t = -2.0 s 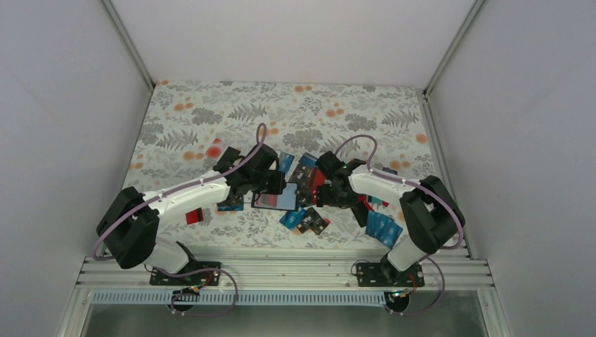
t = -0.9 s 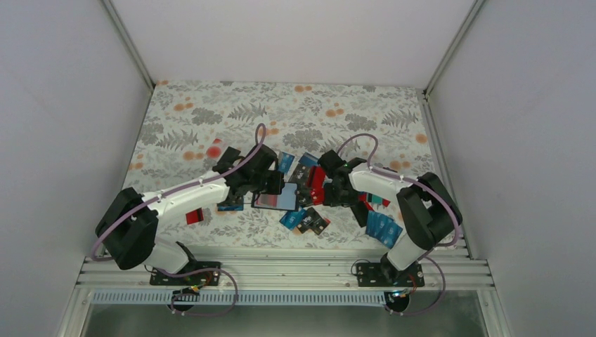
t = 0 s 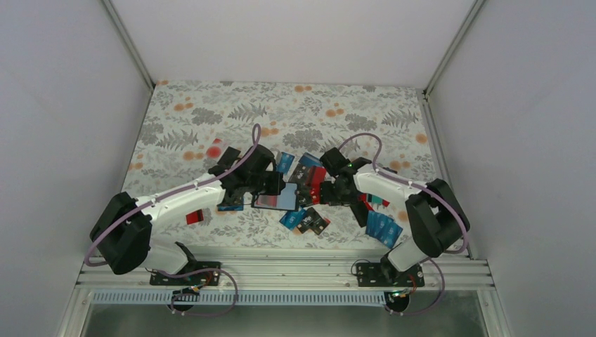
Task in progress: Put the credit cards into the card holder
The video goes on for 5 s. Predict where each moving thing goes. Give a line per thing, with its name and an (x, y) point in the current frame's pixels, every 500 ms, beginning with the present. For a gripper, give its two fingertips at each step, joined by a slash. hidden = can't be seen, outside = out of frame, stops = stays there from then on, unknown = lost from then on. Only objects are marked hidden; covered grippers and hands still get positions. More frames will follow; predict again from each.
black credit card: hidden hidden hidden (338, 195) (338, 195) (337, 194) (335, 192) (322, 183) (315, 180) stops
robot's left gripper: (284, 185)/(284, 185) (284, 185)/(284, 185) (284, 185)/(284, 185) (284, 185)/(285, 185) (283, 185)/(284, 185) (282, 186)/(283, 186) (282, 186)/(283, 186) (294, 178)/(295, 178) (306, 177)/(308, 177) stops
robot's right gripper: (323, 199)/(344, 200) (330, 202)/(343, 202) (325, 207)/(336, 207) (320, 184)/(344, 185) (324, 184)/(347, 184) (327, 180)/(342, 180) (326, 178)/(340, 178) (315, 164)/(328, 167) (307, 163)/(319, 167) stops

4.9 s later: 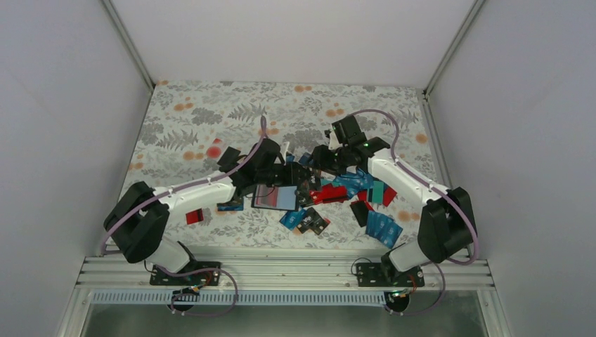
black credit card: (314, 179) (299, 181) (284, 183) (271, 185) (270, 191) (271, 191) (272, 192) (273, 193) (275, 193) (277, 194) (285, 195)
robot's left gripper: (305, 175)/(310, 174) (309, 176)/(309, 176) (273, 178)/(274, 178) (270, 182)/(270, 182) (270, 186)/(271, 186) (272, 187)/(272, 187) (273, 189)/(273, 189) (274, 188)/(274, 188) (274, 189)/(275, 189) (276, 192)/(276, 192) (282, 193)/(282, 193)
robot's right gripper: (307, 163)/(318, 167) (305, 162)/(320, 167) (297, 179)/(312, 184) (292, 194)/(302, 196) (297, 200)/(304, 202) stops

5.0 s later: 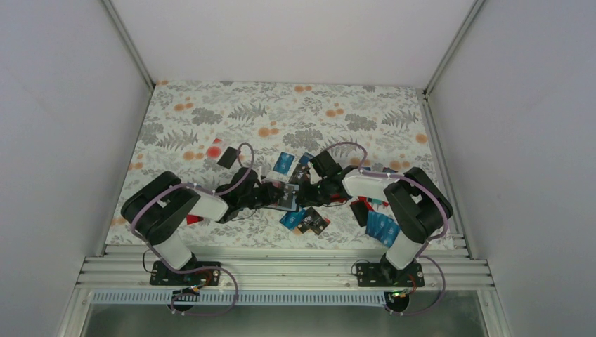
robot's left gripper: (283, 193)/(283, 193) (288, 194)/(289, 194) (288, 197)/(295, 195) (281, 197)/(296, 195) (268, 187)/(289, 186) (245, 188)/(265, 187) (243, 192)/(261, 191) (243, 193)/(261, 192) (242, 195)/(259, 193) (248, 198)/(264, 196) (247, 197)/(262, 196)
robot's right gripper: (296, 201)/(300, 202) (296, 201)/(301, 202) (297, 201)/(301, 202) (298, 198)/(302, 198) (297, 195)/(306, 195) (284, 191)/(301, 188) (289, 197)/(305, 191) (305, 190)/(310, 188) (307, 194)/(308, 194) stops

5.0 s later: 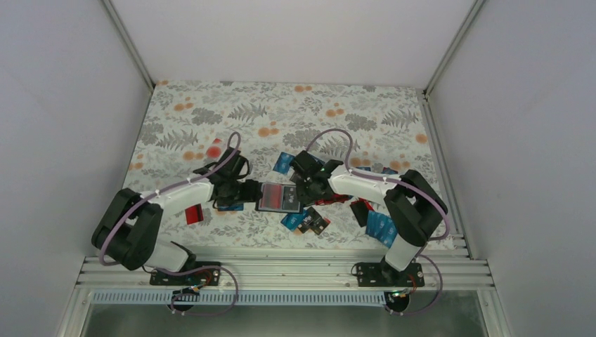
robot's left gripper: (246, 196)/(262, 195) (273, 192)/(289, 196) (281, 199)/(300, 205) (285, 200)/(303, 207) (282, 200)/(299, 205) (277, 196)/(295, 202) (271, 190)/(288, 194) (246, 194)/(262, 196) (284, 195)/(301, 200) (287, 201)/(306, 206) (285, 203)/(300, 206)
robot's right gripper: (307, 194)/(308, 194) (308, 192)/(318, 192) (315, 197)/(324, 197) stops

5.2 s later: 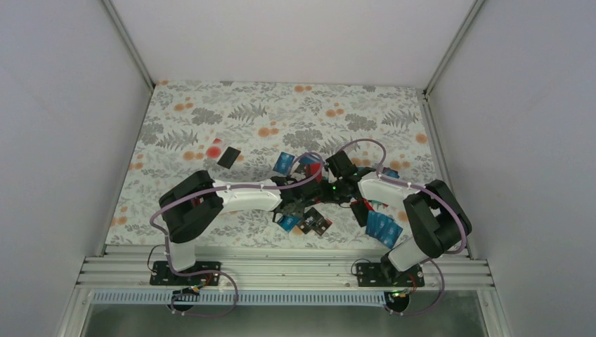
robot's left gripper: (283, 203)/(297, 206) (281, 197)/(295, 200) (279, 204)/(298, 209) (284, 205)/(293, 207) (281, 202)/(287, 203) (277, 201)/(282, 202) (277, 202)/(282, 202) (277, 201)/(282, 202) (272, 199)/(277, 199) (239, 202)/(245, 201) (262, 179)/(269, 179)
robot's right gripper: (319, 196)/(324, 197) (320, 196)/(324, 197) (320, 196)/(324, 197) (320, 196)/(325, 197) (305, 182)/(311, 183) (294, 190)/(299, 191) (287, 190)/(292, 191) (285, 192)/(289, 193) (288, 194)/(289, 194) stops

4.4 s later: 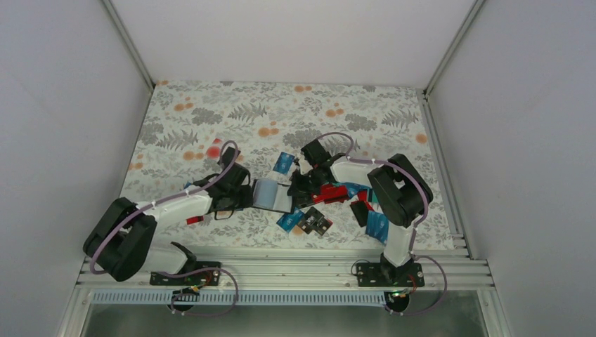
robot's left gripper: (245, 199)/(251, 198) (251, 181)/(259, 180) (277, 192)/(283, 193) (266, 198)/(275, 199) (285, 199)/(299, 205) (318, 184)/(333, 201) (331, 186)/(339, 207) (333, 183)/(339, 201) (335, 186)/(339, 197) (332, 181)/(339, 194) (327, 169)/(331, 174)
robot's right gripper: (288, 194)/(289, 194) (290, 192)/(291, 192) (291, 189)/(291, 189) (294, 190)/(297, 190) (303, 184)/(324, 185) (347, 186)/(372, 197) (364, 176)/(385, 194) (360, 179)/(381, 196) (358, 178)/(378, 195) (345, 189)/(358, 204) (341, 185)/(350, 198)

